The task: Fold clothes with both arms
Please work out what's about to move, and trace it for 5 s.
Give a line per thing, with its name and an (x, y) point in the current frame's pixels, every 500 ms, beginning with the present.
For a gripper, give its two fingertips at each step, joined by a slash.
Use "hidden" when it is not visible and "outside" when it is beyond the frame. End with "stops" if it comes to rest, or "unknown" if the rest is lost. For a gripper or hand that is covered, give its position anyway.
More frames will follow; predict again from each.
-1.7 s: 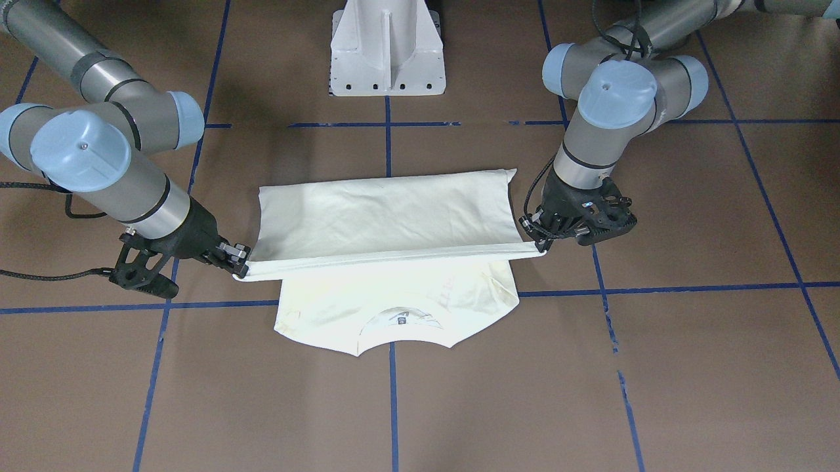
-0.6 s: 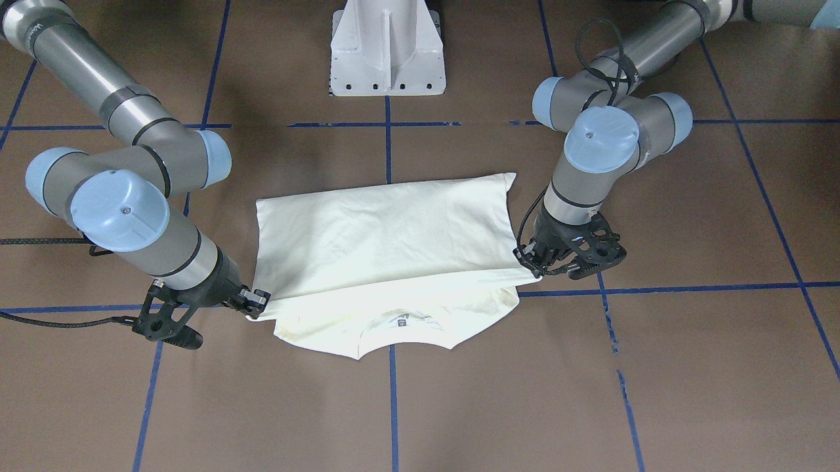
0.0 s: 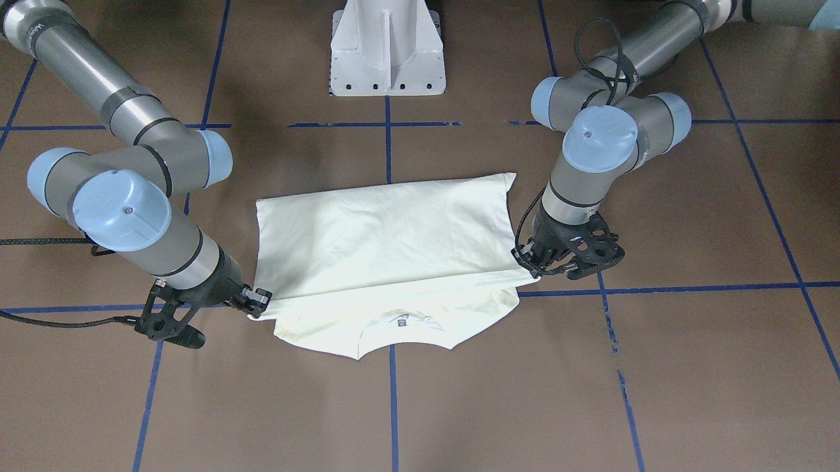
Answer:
white T-shirt: (390, 262) (390, 262) (390, 262) (390, 262) (390, 262) (390, 262) (369, 243) (341, 218) (320, 198) (319, 192) (318, 187)
robot's left gripper: (534, 274)/(533, 274) (543, 269)/(520, 277) (561, 248)/(517, 261) (565, 215)/(519, 228) (563, 210)/(518, 223) (562, 209)/(516, 222) (561, 209)/(516, 222) (560, 208)/(514, 221) (548, 203)/(503, 215) (508, 173)/(465, 184) (466, 144)/(430, 156)
robot's right gripper: (259, 313)/(257, 313) (261, 314)/(250, 312) (270, 294)/(227, 289) (275, 232)/(233, 231) (286, 211)/(245, 212) (278, 212)/(263, 213) (273, 205)/(272, 205) (255, 155)/(254, 155) (258, 89)/(256, 89) (284, 77)/(263, 79) (302, 88)/(264, 96)

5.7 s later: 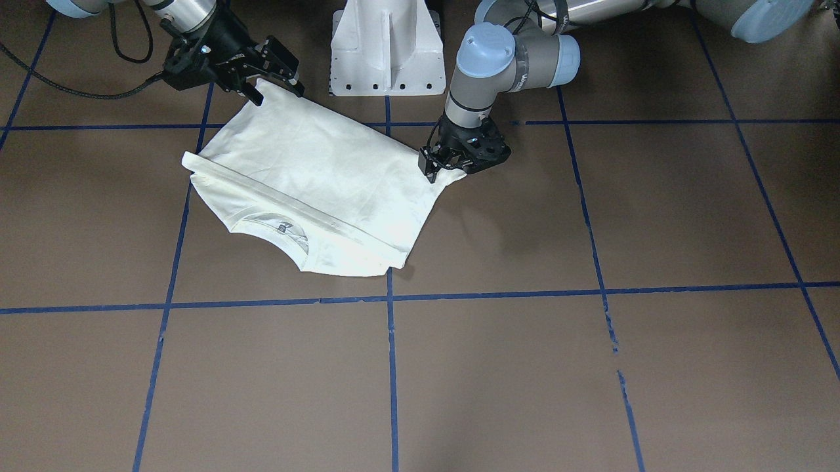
white T-shirt: (318, 187) (324, 194) (343, 210) (378, 241) (384, 256) (389, 271) (394, 283) stops
robot's left gripper: (459, 169)/(430, 180) (447, 177)/(444, 178) (466, 224)/(465, 224) (486, 319)/(485, 320) (464, 372)/(462, 373) (488, 390)/(469, 396) (520, 382)/(470, 397) (556, 280)/(507, 291) (573, 204)/(524, 210) (574, 190)/(526, 196) (572, 189)/(524, 195)
robot's right gripper: (303, 95)/(265, 104) (302, 98)/(264, 106) (300, 101)/(262, 109) (295, 110)/(257, 116) (292, 128)/(254, 132) (296, 141)/(257, 144) (307, 155)/(263, 157) (340, 161)/(292, 164) (357, 177)/(312, 180) (360, 188)/(316, 190) (356, 187)/(313, 188)

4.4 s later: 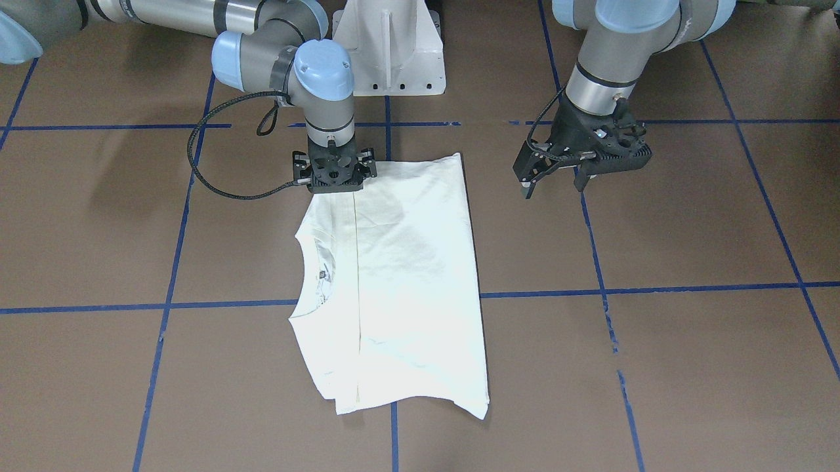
robot's left gripper: (575, 190)/(526, 196) (572, 189)/(524, 195) (567, 187)/(518, 193) (558, 184)/(510, 189) (555, 183)/(507, 187) (549, 181)/(502, 185) stops
robot's right gripper: (360, 187)/(316, 189) (357, 187)/(314, 189) (353, 186)/(310, 187) (347, 187)/(304, 188) (334, 193)/(290, 193) (305, 205)/(259, 206) (311, 205)/(263, 208) (347, 222)/(300, 226) (352, 237)/(307, 242) (345, 242)/(299, 246) (324, 252)/(277, 256)

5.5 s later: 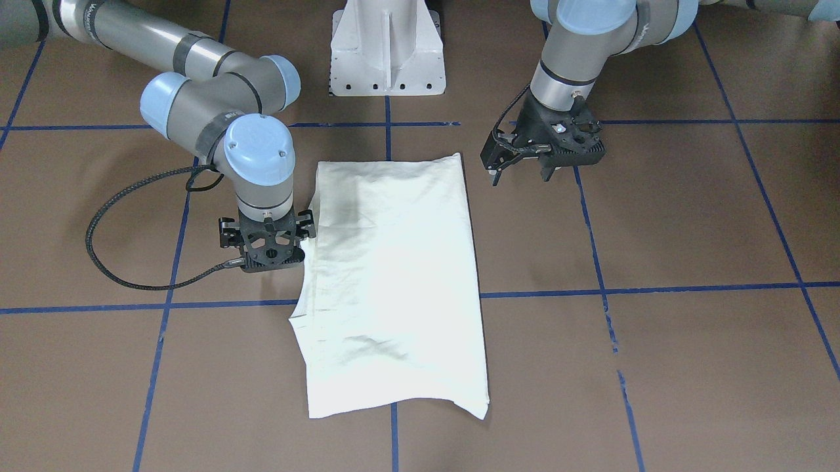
robot's left gripper: (541, 180)/(493, 183) (503, 157)/(463, 165) (472, 149)/(443, 163) (465, 157)/(440, 171) (459, 160)/(444, 169) (453, 161)/(450, 163) (453, 149)/(452, 149) stops
robot's right gripper: (296, 245)/(246, 251) (315, 211)/(262, 218) (321, 192)/(268, 199) (321, 190)/(268, 197) (320, 190)/(266, 197) (318, 191)/(265, 198) (322, 188)/(270, 193) (348, 176)/(303, 172) (351, 174)/(311, 167) (350, 182)/(310, 174) (352, 184)/(313, 176)

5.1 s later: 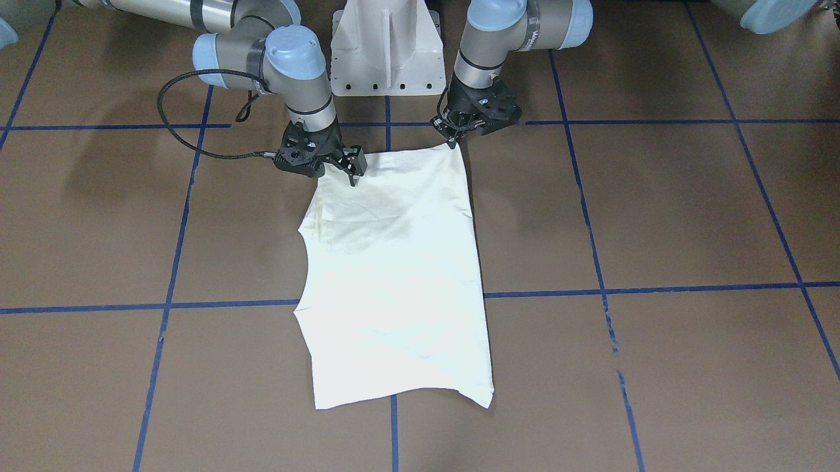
white T-shirt: (395, 277) (395, 276) (395, 276) (395, 274) (394, 270) (392, 265) (391, 224) (392, 215) (396, 223) (399, 232) (400, 246)
robot's left gripper: (452, 146)/(451, 146) (452, 146)/(451, 146) (452, 145)/(451, 146) (452, 146)/(451, 146) (452, 146)/(451, 146) (448, 135)/(447, 136) (433, 90)/(432, 90) (435, 68)/(434, 68) (446, 95)/(445, 95) (461, 159)/(459, 159) (463, 198)/(462, 198)
robot's right gripper: (354, 184)/(314, 176) (354, 187)/(315, 178) (351, 187)/(320, 180) (343, 185)/(333, 183) (342, 184)/(339, 184) (341, 171)/(338, 171) (338, 132)/(335, 132) (338, 116)/(335, 116) (341, 137)/(338, 137) (349, 182)/(346, 182) (353, 233)/(350, 232)

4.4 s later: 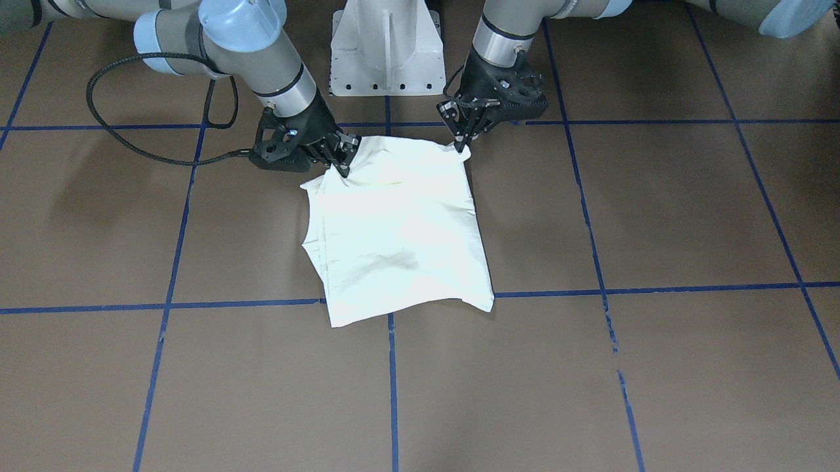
white T-shirt: (399, 229) (400, 244) (400, 254) (400, 259) stops
robot's left gripper: (460, 149)/(458, 149) (463, 194)/(462, 194) (471, 218)/(470, 218) (478, 227)/(477, 227) (470, 238)/(468, 238) (490, 266)/(469, 271) (520, 264)/(475, 275) (529, 226)/(484, 232) (538, 208)/(494, 212) stops
robot's right gripper: (347, 174)/(344, 174) (354, 226)/(351, 225) (349, 258)/(345, 257) (343, 272)/(340, 271) (348, 276)/(344, 274) (346, 284)/(319, 277) (364, 255)/(317, 248) (391, 235)/(344, 234) (406, 250)/(359, 254) (408, 275)/(361, 281) (406, 315)/(358, 321)

